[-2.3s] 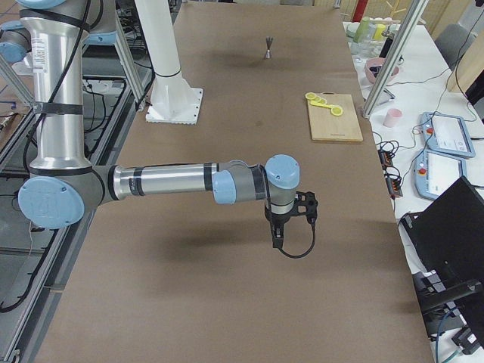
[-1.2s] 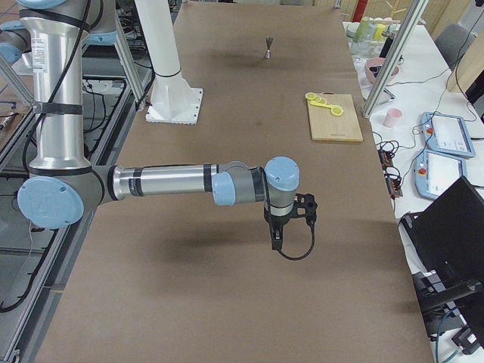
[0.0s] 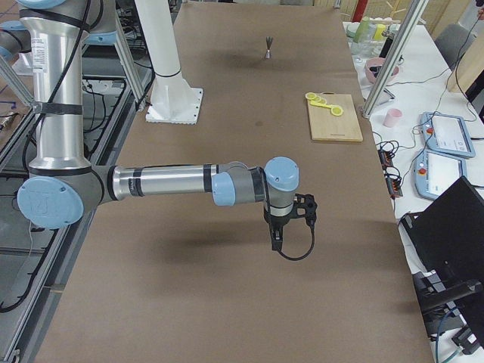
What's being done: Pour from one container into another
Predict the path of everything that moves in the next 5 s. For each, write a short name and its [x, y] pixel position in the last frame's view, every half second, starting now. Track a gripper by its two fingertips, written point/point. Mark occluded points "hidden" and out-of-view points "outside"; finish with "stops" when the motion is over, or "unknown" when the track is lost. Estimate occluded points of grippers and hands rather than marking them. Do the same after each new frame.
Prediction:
robot's left gripper: outside outside outside outside/[288, 4] [291, 10]/[290, 16] [286, 14]/[285, 21] [278, 16]/[276, 24] [271, 23]/[269, 31] [266, 32]/[264, 40] [266, 37]/[264, 45] [266, 39]/[264, 46]
robot's right gripper: [275, 221]/[276, 247] [275, 221]/[276, 246] [274, 220]/[275, 245] [277, 217]/[280, 242] [279, 211]/[284, 236] [280, 200]/[288, 224] [276, 188]/[287, 209] [265, 190]/[280, 208] [260, 185]/[277, 200] [260, 185]/[279, 197] [267, 181]/[285, 192]

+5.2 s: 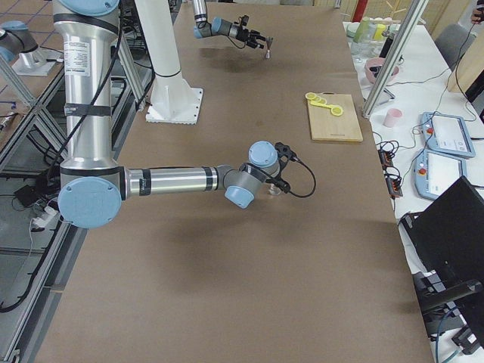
robot's left gripper: [266, 41]/[264, 48] [266, 42]/[264, 48] [267, 43]/[266, 50] [270, 43]/[269, 50] [272, 44]/[271, 51] [272, 44]/[272, 51] [273, 46]/[273, 50] stops

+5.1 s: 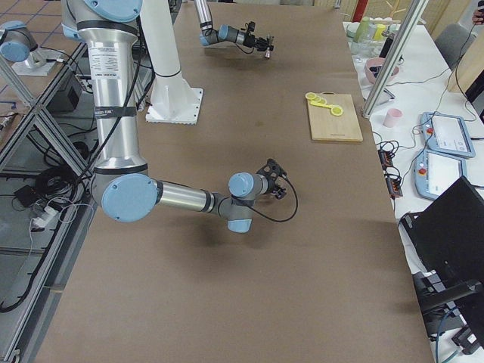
steel jigger: [269, 47] [267, 48] [265, 50] [263, 51] [262, 54] [260, 57] [260, 64] [261, 69] hidden hidden hidden
small clear glass cup: [275, 187] [277, 185] [279, 183] [282, 178] [289, 161] [296, 145] [296, 135] [296, 125] [297, 115] [297, 105] [296, 95]
robot's left gripper: [273, 48]/[273, 50] [272, 51]/[272, 52] [270, 53]/[270, 55] [268, 55]/[267, 56] [267, 54]/[266, 55] [264, 61]/[262, 63] [264, 71]/[261, 72] [266, 78]/[262, 79] [277, 85]/[274, 86] [281, 90]/[277, 90] [285, 94]/[281, 94]
robot's right gripper: [274, 179]/[284, 190] [276, 182]/[283, 189] [276, 178]/[283, 186] [283, 173]/[291, 180] [295, 159]/[305, 165] [293, 140]/[303, 146] [294, 129]/[303, 134] [293, 123]/[302, 128] [290, 114]/[300, 119] [290, 106]/[300, 111] [286, 96]/[296, 100]

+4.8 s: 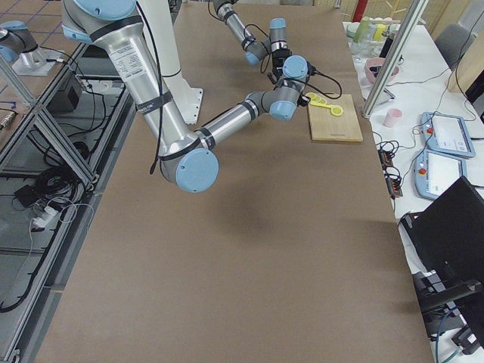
small clear glass cup: [298, 98] [292, 89] [287, 85] [284, 85] [281, 87] [280, 87] [280, 85] [281, 82] stops
robot's right gripper: [288, 100]/[298, 105] [281, 90]/[290, 94] [278, 87]/[287, 91] [277, 89]/[286, 93] [276, 90]/[285, 94] [275, 88]/[285, 92] [275, 87]/[285, 90] stops

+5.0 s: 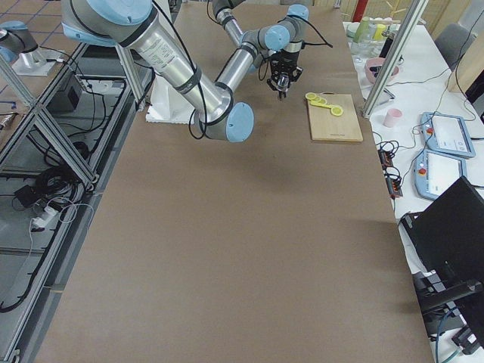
small clear glass cup: [283, 81] [282, 82] [282, 83] [283, 84] [283, 84] [283, 84] [283, 85] [283, 86] [283, 87] [283, 95] [283, 111]
robot's right gripper: [278, 85]/[287, 88] [277, 86]/[287, 88] [276, 85]/[286, 88] [277, 85]/[286, 88] [276, 86]/[286, 89] [276, 86]/[286, 89] [276, 86]/[286, 89] [275, 88]/[285, 90] [277, 88]/[287, 90] [279, 95]/[290, 96] [282, 109]/[293, 111]

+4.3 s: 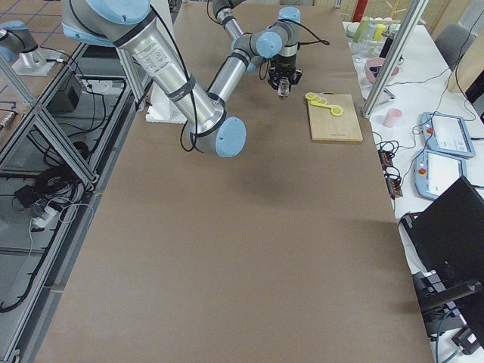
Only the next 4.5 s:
steel jigger: [281, 90] hidden hidden hidden [278, 49] [274, 40] [276, 32] [274, 29] stops
small clear glass cup: [284, 88] [283, 104] [282, 121] [276, 150] [271, 179] [267, 202] [264, 214] [266, 217] [270, 216] [274, 212]
robot's left gripper: [286, 97]/[282, 98] [286, 94]/[282, 94] [282, 84]/[279, 84] [284, 68]/[280, 69] [281, 54]/[278, 55] [279, 44]/[277, 46] [282, 33]/[281, 35] [277, 30]/[276, 31] stops
robot's right gripper: [278, 91]/[289, 92] [282, 102]/[293, 104] [278, 121]/[289, 123] [269, 148]/[280, 151] [270, 175]/[280, 179] [266, 197]/[277, 201] [262, 207]/[272, 212] [263, 212]/[273, 218] [268, 209]/[278, 215] [274, 204]/[284, 209]

